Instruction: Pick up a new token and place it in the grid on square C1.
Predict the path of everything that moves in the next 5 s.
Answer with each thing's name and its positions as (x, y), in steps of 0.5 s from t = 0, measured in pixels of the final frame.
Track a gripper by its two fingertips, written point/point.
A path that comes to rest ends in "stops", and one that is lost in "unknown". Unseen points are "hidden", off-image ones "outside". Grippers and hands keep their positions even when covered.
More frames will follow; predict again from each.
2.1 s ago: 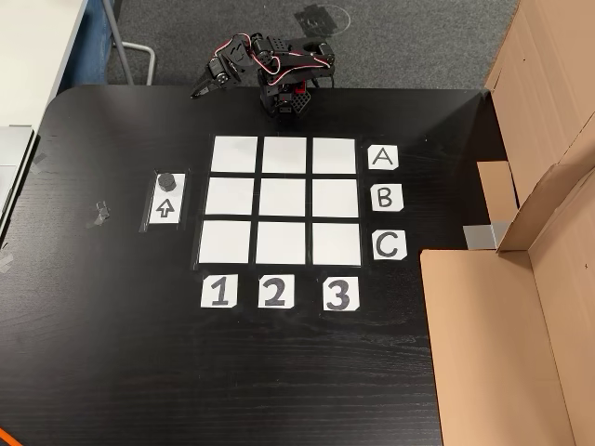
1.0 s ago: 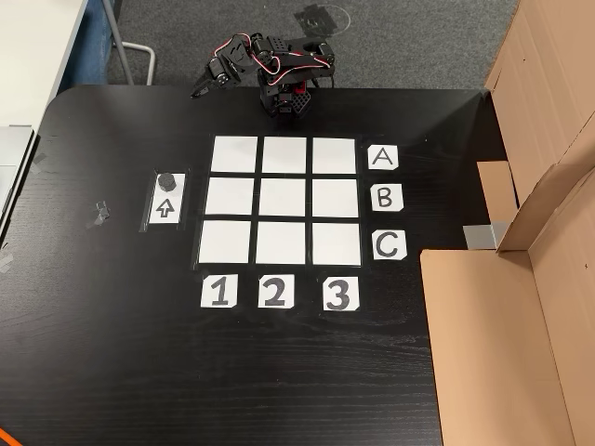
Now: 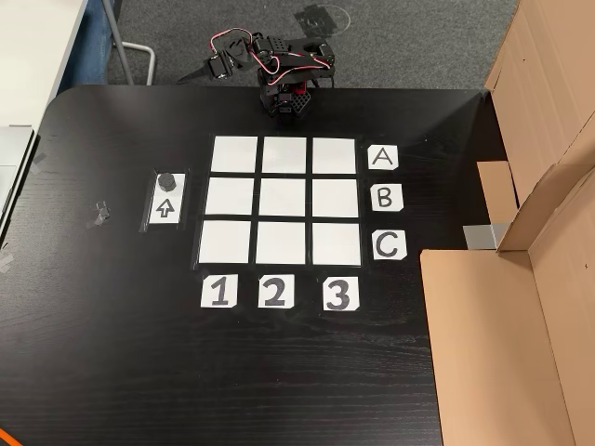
gripper: (177, 82)/(175, 84) (170, 72)/(168, 74) (152, 80)/(146, 85) (151, 103)/(145, 114) (156, 122)/(156, 137) (159, 137)/(161, 153) (156, 149)/(161, 166) (163, 166)/(170, 184) (163, 170)/(169, 189) (165, 172)/(169, 192) (165, 172)/(167, 180)

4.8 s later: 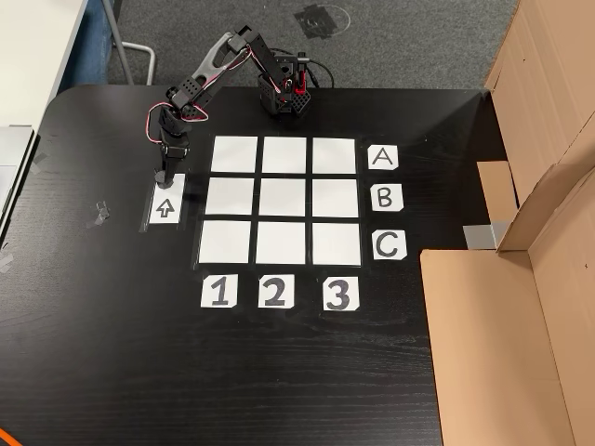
dark gray octagonal token: (164, 179) (156, 171) (158, 166) (174, 174) (193, 191) (208, 210) (218, 227) (222, 232) stops
gripper: (165, 172)/(166, 180) (163, 170)/(164, 178) (152, 155)/(153, 163) (175, 170)/(177, 177) (195, 187)/(198, 194) (206, 204)/(210, 212) (217, 223)/(222, 231) (220, 224)/(231, 244) (206, 209)/(223, 234) (160, 147)/(171, 161) (122, 86)/(112, 97)

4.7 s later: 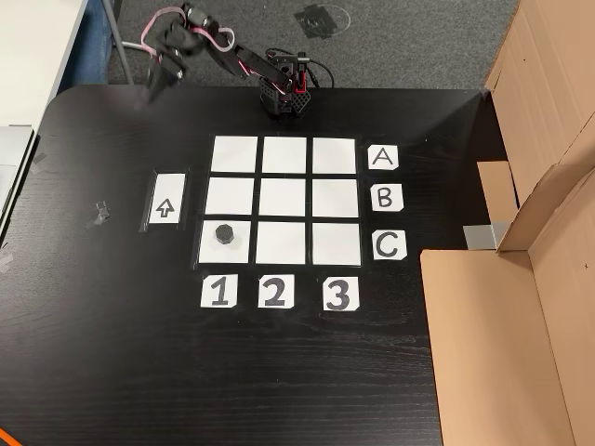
gripper: (140, 111)/(144, 120) (117, 89)/(98, 101) (116, 91)/(95, 99) (156, 39)/(159, 21) (147, 31)/(144, 10) (136, 44)/(126, 27) (136, 68)/(118, 58) (171, 92)/(150, 89) (190, 104)/(180, 104) (205, 105)/(204, 105) (215, 106)/(214, 106)

